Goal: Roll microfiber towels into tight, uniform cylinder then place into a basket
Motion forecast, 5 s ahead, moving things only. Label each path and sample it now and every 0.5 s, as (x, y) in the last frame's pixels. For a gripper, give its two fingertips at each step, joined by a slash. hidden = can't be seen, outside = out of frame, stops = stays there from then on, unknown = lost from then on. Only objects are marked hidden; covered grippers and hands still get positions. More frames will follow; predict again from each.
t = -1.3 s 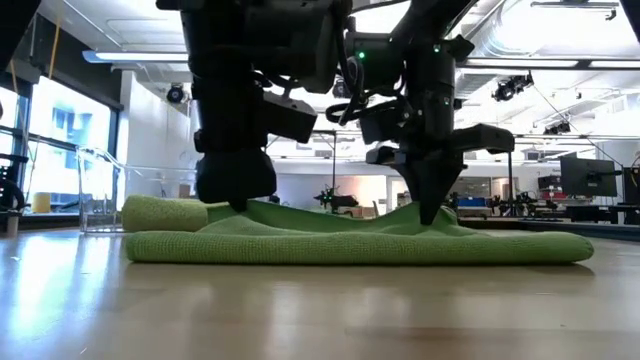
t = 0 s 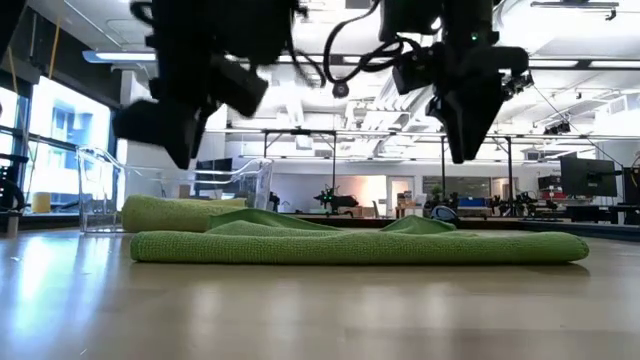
green microfiber towel: (352, 240) (353, 243) (354, 247) (355, 250) (355, 250) (338, 254) (312, 260) (309, 260) (297, 260) (285, 259) (285, 259)
robot's left gripper: (189, 144)/(183, 153) (211, 165)/(208, 165) (224, 232)/(223, 234) (197, 219)/(195, 217) (238, 194)/(237, 194) (190, 236)/(189, 236) (168, 215)/(165, 214) (196, 229)/(193, 229) (173, 244)/(170, 243) (171, 230)/(167, 229) (133, 204)/(104, 201)
robot's right gripper: (468, 160)/(459, 163) (446, 186)/(436, 186) (444, 237)/(438, 232) (410, 225)/(404, 215) (446, 201)/(448, 201) (460, 238)/(461, 235) (385, 202)/(386, 196) (434, 211)/(437, 215) (410, 247)/(412, 242) (401, 202)/(399, 197) (424, 157)/(408, 155)

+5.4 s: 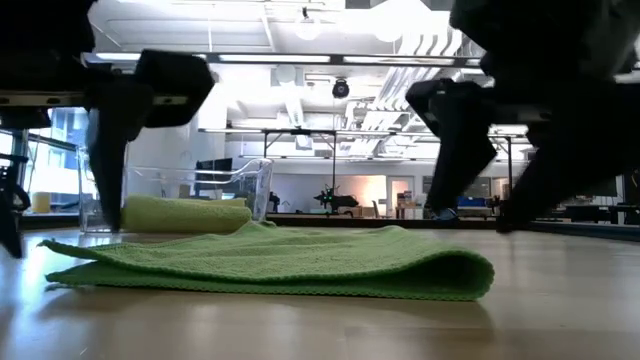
green microfiber towel: (285, 259) (287, 259) (285, 261) (286, 261) (294, 261) (300, 256) (296, 247) (306, 241) (310, 233) (310, 234) (309, 239)
robot's left gripper: (116, 208)/(28, 225) (144, 237)/(71, 264) (105, 255)/(96, 258) (109, 255)/(105, 255) (103, 253)/(100, 254) (127, 182)/(125, 182) (159, 189)/(159, 189) (189, 217)/(189, 217) (201, 206)/(201, 207) (216, 204)/(216, 205) (222, 216)/(222, 217)
robot's right gripper: (494, 225)/(434, 207) (490, 222)/(425, 197) (507, 246)/(431, 221) (504, 295)/(419, 261) (486, 291)/(467, 284) (490, 273)/(489, 273) (446, 235)/(446, 235) (462, 257)/(462, 257) (445, 235)/(445, 235) (426, 239)/(426, 239) (442, 196)/(441, 205)

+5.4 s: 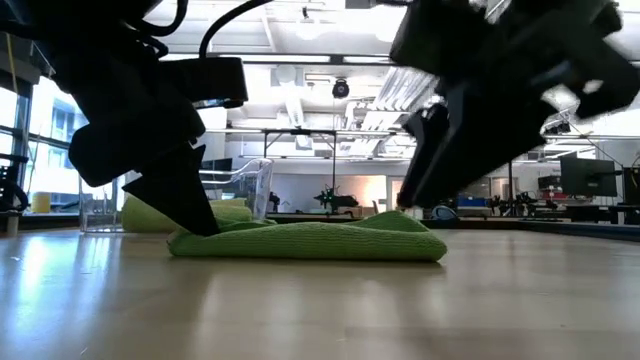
green microfiber towel: (308, 240) (308, 241) (312, 238) (313, 238) (314, 239) (316, 240) (319, 241) (324, 241) (328, 240) (323, 237) (321, 234)
robot's left gripper: (218, 220)/(218, 221) (221, 211)/(222, 216) (217, 133)/(215, 141) (196, 205)/(180, 218) (144, 183)/(130, 185) (220, 189)/(200, 193) (229, 233)/(215, 242) (225, 241)/(222, 241) (236, 232)/(235, 229) (226, 228)/(226, 225) (219, 226)/(219, 224)
robot's right gripper: (415, 201)/(401, 201) (425, 245)/(412, 242) (436, 256)/(423, 252) (436, 255)/(423, 252) (429, 251)/(419, 250) (428, 251)/(419, 250) (439, 246)/(429, 245) (434, 199)/(413, 196) (446, 257)/(425, 247) (444, 257)/(443, 257) (425, 237)/(425, 237)

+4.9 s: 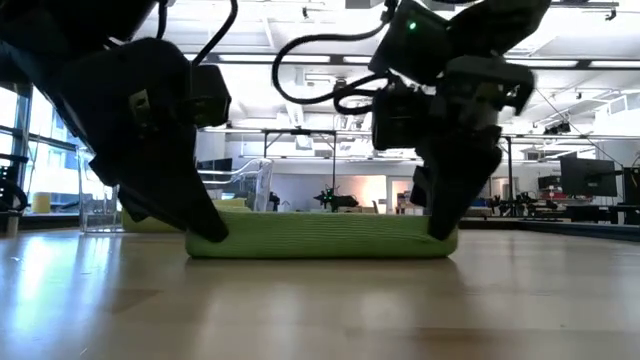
green microfiber towel: (321, 235) (320, 228) (309, 230) (299, 232) (297, 231) (294, 230) (288, 230) (279, 229) (271, 229) (260, 231) (261, 233)
robot's left gripper: (223, 221)/(224, 219) (235, 179)/(234, 174) (259, 158)/(248, 157) (237, 229)/(235, 233) (211, 249)/(211, 249) (219, 249)/(219, 249) (212, 223)/(213, 220) (201, 236)/(204, 232) (200, 237)/(204, 232) (190, 224)/(191, 217) (178, 136)/(164, 115)
robot's right gripper: (437, 239)/(436, 240) (427, 251)/(427, 251) (408, 249)/(408, 249) (398, 243)/(398, 247) (395, 170)/(384, 172) (393, 213)/(378, 204) (383, 235)/(367, 225) (404, 192)/(387, 186) (368, 227)/(353, 212) (366, 270)/(355, 255) (368, 272)/(357, 258)

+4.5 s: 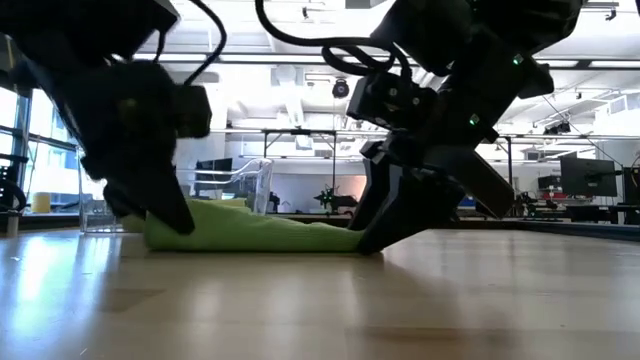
green microfiber towel: (260, 231) (261, 233) (262, 235) (262, 234) (260, 231) (254, 233) (251, 234) (250, 235) (264, 233) (274, 231) (269, 230)
robot's left gripper: (190, 224)/(191, 217) (178, 136)/(164, 115) (208, 189)/(192, 191) (206, 231)/(196, 243) (188, 247)/(188, 247) (186, 248)/(186, 248) (183, 246)/(182, 246) (188, 216)/(187, 215) (227, 99)/(218, 76) (223, 207)/(218, 213) (185, 256)/(185, 263)
robot's right gripper: (366, 270)/(355, 255) (368, 272)/(357, 258) (367, 271)/(356, 257) (363, 261)/(353, 248) (363, 230)/(350, 216) (352, 236)/(342, 216) (341, 252)/(335, 235) (349, 268)/(348, 267) (366, 240)/(366, 240) (361, 242)/(361, 243) (341, 189)/(343, 204)

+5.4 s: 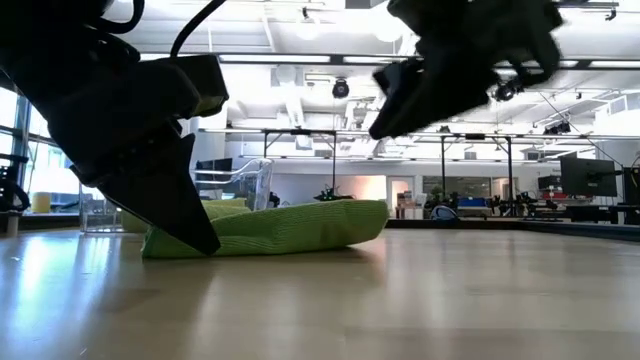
green microfiber towel: (265, 230) (258, 231) (251, 233) (241, 234) (228, 234) (219, 234) (223, 233) (230, 234) (235, 239) (227, 240) (222, 240)
robot's left gripper: (181, 259)/(185, 262) (181, 256)/(186, 257) (180, 256)/(185, 257) (181, 253)/(186, 254) (175, 197)/(177, 189) (188, 170)/(186, 161) (157, 210)/(143, 211) (133, 256)/(131, 262) (97, 266)/(96, 266) (62, 268)/(62, 268) (87, 263)/(87, 262)
robot's right gripper: (385, 133)/(371, 135) (372, 219)/(358, 210) (348, 224)/(337, 208) (338, 244)/(326, 225) (335, 257)/(329, 249) (338, 259)/(337, 259) (337, 257)/(336, 257) (357, 234)/(352, 239) (353, 162)/(336, 157) (385, 211)/(360, 201) (405, 167)/(375, 157)

